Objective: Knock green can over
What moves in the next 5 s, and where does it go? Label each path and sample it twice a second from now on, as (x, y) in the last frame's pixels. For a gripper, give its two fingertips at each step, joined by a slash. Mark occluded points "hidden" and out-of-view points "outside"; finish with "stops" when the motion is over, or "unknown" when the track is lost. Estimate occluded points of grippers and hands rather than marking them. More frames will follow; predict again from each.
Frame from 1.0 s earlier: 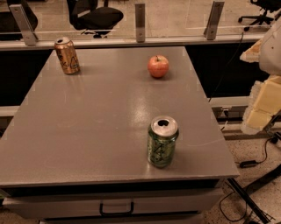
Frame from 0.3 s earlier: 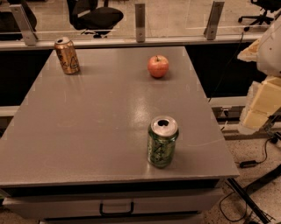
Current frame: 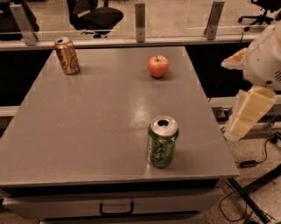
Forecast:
green soda can: (162, 142) (162, 142) (162, 142) (162, 142) (162, 142) (161, 139) (163, 128) (168, 114) (169, 104) (167, 102) (164, 104)
robot gripper: (230, 138)/(222, 65) (206, 154)/(191, 82) (191, 165)/(173, 93) (178, 171)/(158, 102) (164, 168)/(147, 110) (157, 157)/(147, 115) (155, 139)/(148, 112) (159, 123)/(152, 98) (160, 112)/(155, 89) (157, 112)/(152, 88) (155, 114)/(151, 89)

